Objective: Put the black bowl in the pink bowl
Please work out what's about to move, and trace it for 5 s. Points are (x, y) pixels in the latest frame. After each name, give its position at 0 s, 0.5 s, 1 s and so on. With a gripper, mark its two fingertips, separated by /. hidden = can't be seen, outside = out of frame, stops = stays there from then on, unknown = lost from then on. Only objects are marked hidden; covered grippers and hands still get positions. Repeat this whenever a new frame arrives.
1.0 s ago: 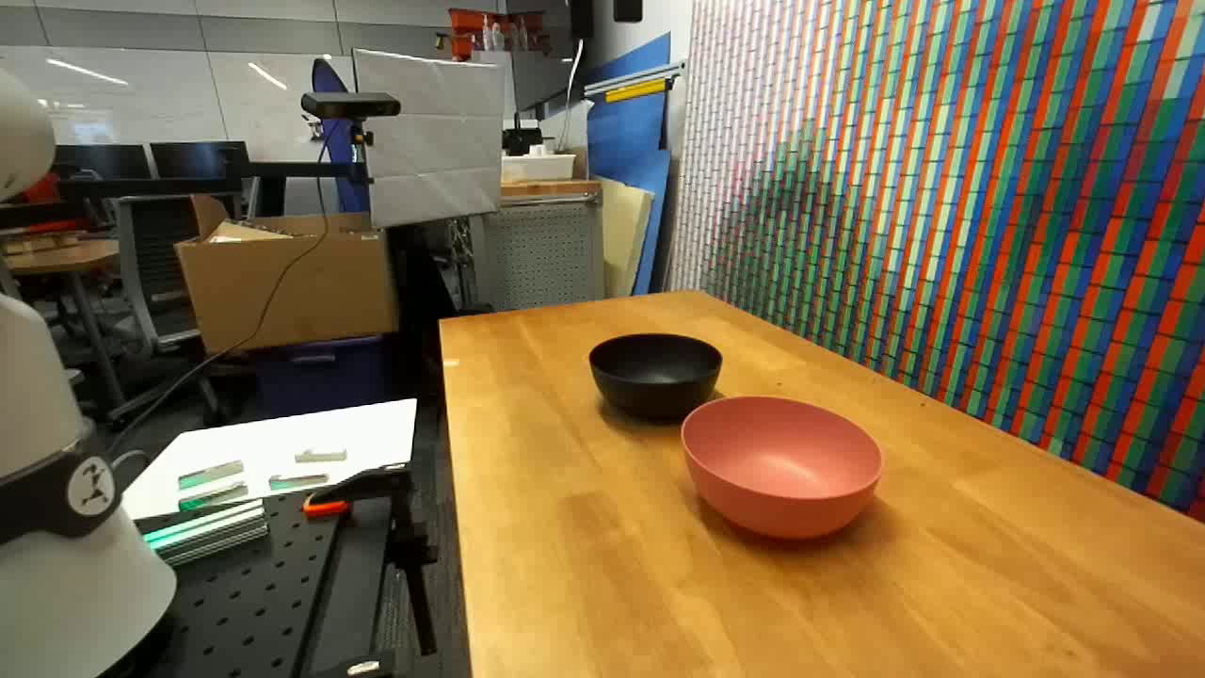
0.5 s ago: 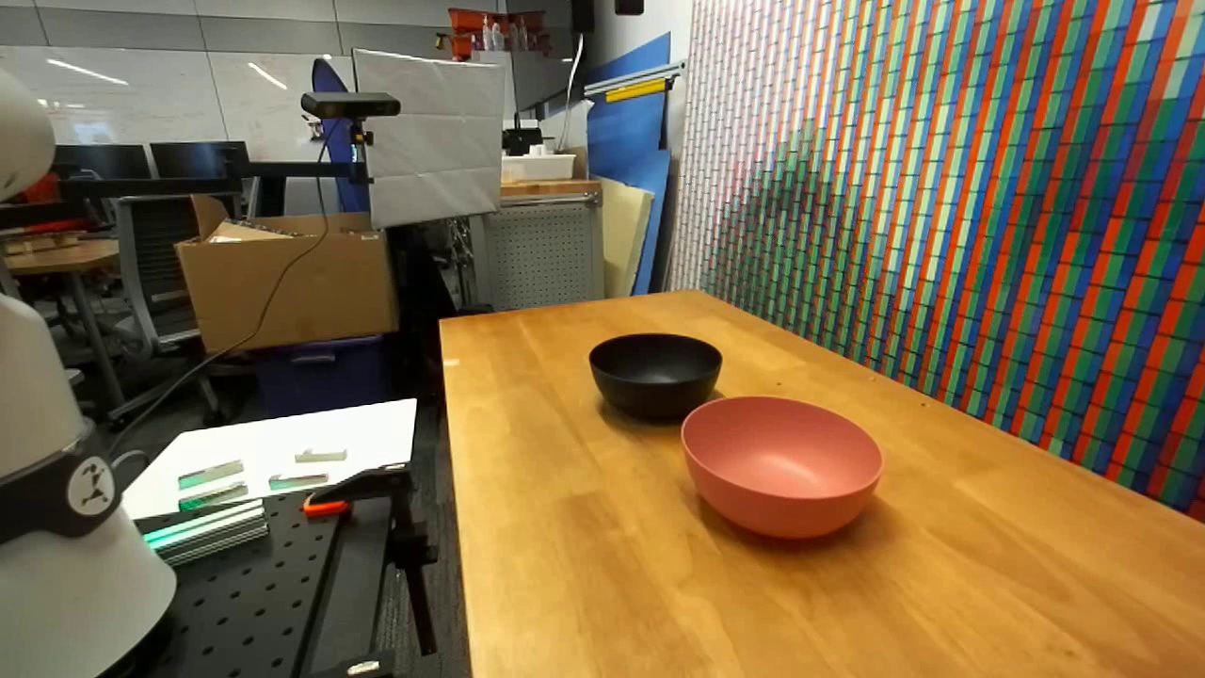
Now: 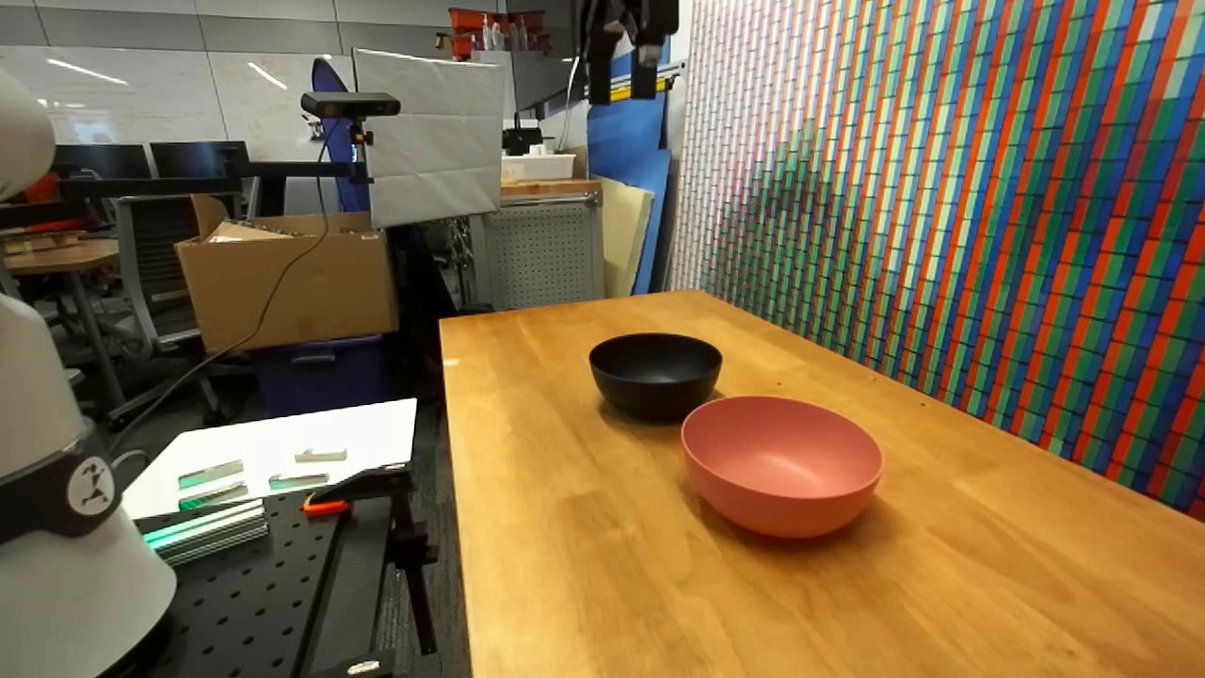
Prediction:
black bowl: (655, 377) (655, 377) (655, 377) (655, 377) (655, 377) (663, 376) (699, 367) (729, 348) (778, 303) (804, 300) (793, 316)
gripper: (645, 99)/(603, 107) (699, 247)/(659, 240) (706, 318)/(670, 303) (715, 372)/(679, 353) (713, 406)/(681, 387) (704, 409)/(692, 401) (723, 395)/(719, 393) (759, 357)/(755, 355) (811, 306)/(807, 305) (832, 306)/(828, 305) (798, 315)/(796, 313)

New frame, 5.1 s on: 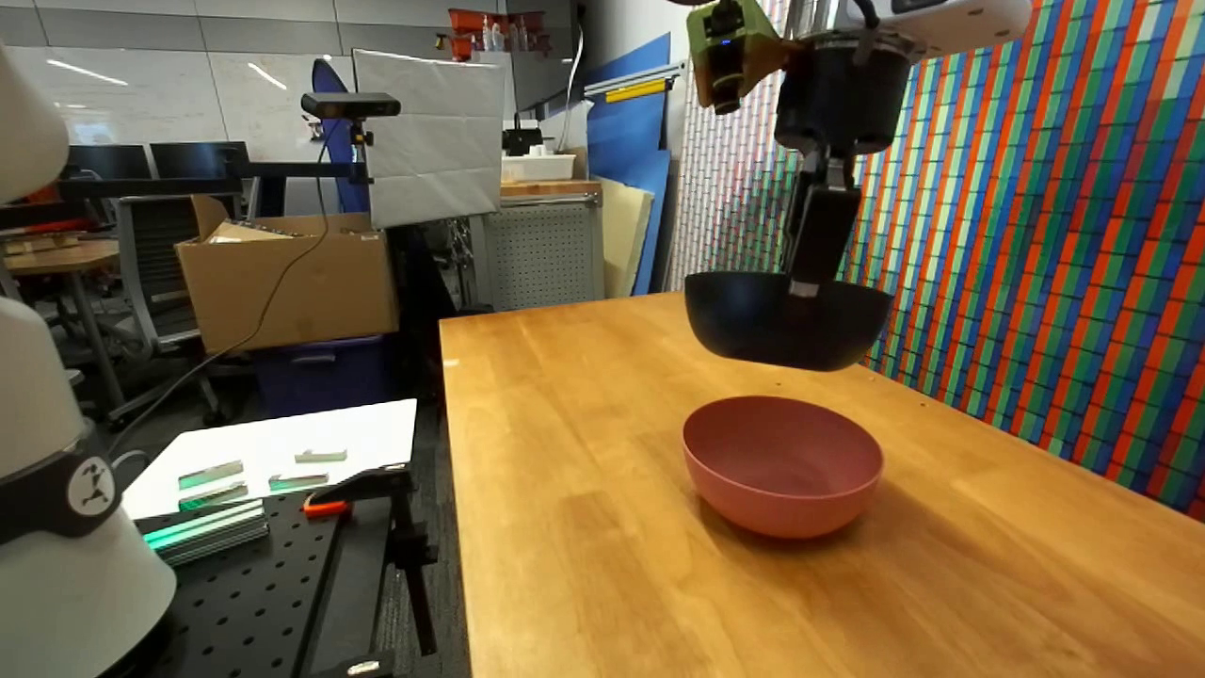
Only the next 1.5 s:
black bowl: (789, 320) (804, 352) (778, 448) (778, 448)
gripper: (795, 330)/(793, 328) (814, 358)/(811, 355) (810, 356)/(799, 336) (792, 290)/(772, 268)

